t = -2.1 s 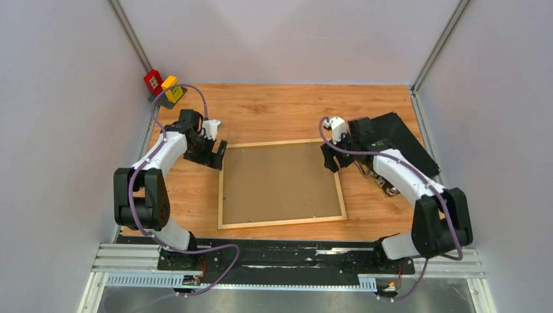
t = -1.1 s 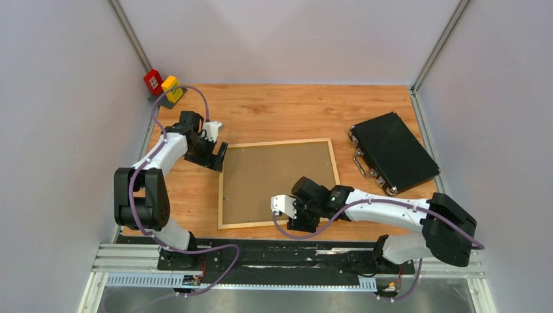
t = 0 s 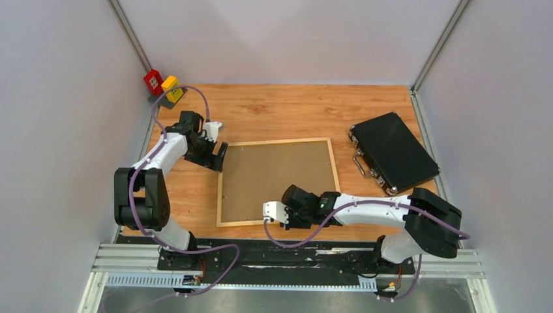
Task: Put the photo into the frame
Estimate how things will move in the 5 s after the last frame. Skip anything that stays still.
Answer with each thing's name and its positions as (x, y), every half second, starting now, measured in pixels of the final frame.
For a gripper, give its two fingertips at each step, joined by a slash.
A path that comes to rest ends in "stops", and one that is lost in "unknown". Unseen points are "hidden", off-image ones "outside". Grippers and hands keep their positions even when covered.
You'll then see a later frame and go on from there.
orange wooden picture frame: (278, 182) (273, 176) (276, 166) (276, 158) (277, 154) (278, 152) (279, 150) (275, 152) (272, 155) stops
robot's left gripper: (202, 164)/(222, 171) (201, 149)/(220, 163) (211, 152)/(224, 178) (232, 157)/(236, 186) (234, 156)/(235, 183) (238, 160)/(238, 169) (238, 157)/(238, 165) stops
robot's right gripper: (295, 223)/(294, 219) (289, 214)/(289, 211) (280, 191)/(280, 188) (281, 180)/(281, 177) (281, 172)/(281, 169) (281, 170)/(282, 167) (283, 168)/(290, 150) (295, 159)/(304, 133) (292, 163)/(298, 136) (291, 162)/(295, 138) (292, 159)/(293, 151)

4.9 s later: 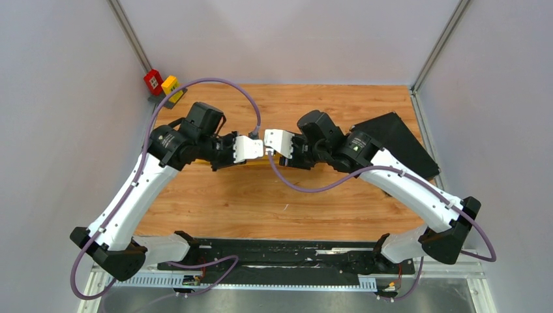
orange wooden picture frame: (270, 157) (273, 158) (277, 158) (286, 154) (288, 129) (296, 121) (300, 115) (296, 130) (296, 133) (298, 137) (301, 148)
robot's left gripper: (239, 156)/(239, 163) (238, 153)/(238, 161) (237, 134)/(240, 163) (223, 119)/(235, 149) (208, 118)/(225, 145) (209, 124)/(225, 150) (212, 126)/(228, 152) (215, 130)/(231, 155) (216, 133)/(232, 158) (221, 139)/(236, 163) (222, 143)/(239, 164)
robot's right gripper: (292, 160)/(293, 148) (292, 160)/(292, 154) (294, 161)/(295, 155) (289, 152)/(291, 147) (299, 125)/(303, 121) (310, 113)/(314, 111) (318, 104)/(321, 104) (315, 116)/(318, 118) (315, 120)/(318, 121) (319, 126)/(322, 127) (323, 141)/(326, 142)

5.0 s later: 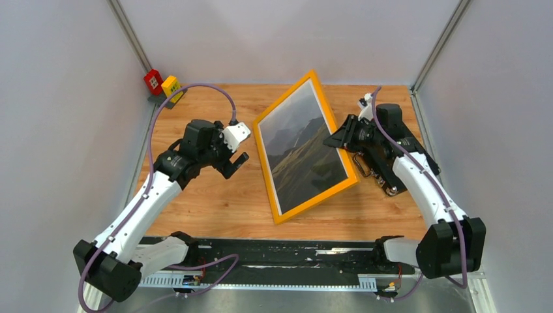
orange wooden picture frame: (302, 149) (304, 150) (302, 144) (298, 145) (293, 149) (289, 151) stops
robot's right gripper: (323, 142)/(326, 143) (327, 143)/(330, 145) (326, 139)/(328, 142) (323, 143)/(327, 146) (317, 153)/(324, 157) (314, 161)/(322, 165) (312, 159)/(323, 162) (313, 162)/(326, 164) (315, 163)/(329, 165) (319, 160)/(335, 163) (327, 150)/(347, 149)

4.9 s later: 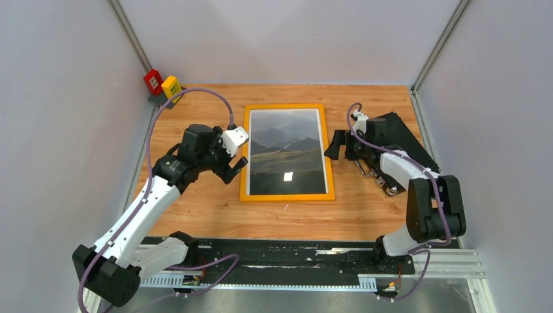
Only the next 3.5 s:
robot's left gripper: (224, 149)/(240, 169) (213, 142)/(233, 159) (196, 139)/(220, 150) (187, 142)/(212, 150) (184, 142)/(210, 150) (179, 144)/(205, 150) (175, 142)/(202, 147) (175, 143)/(202, 148)
robot's right gripper: (325, 153)/(344, 153) (341, 140)/(364, 138) (357, 138)/(384, 136) (359, 142)/(386, 140) (360, 142)/(387, 141) (367, 142)/(394, 141) (376, 139)/(405, 140) (374, 141)/(403, 140)

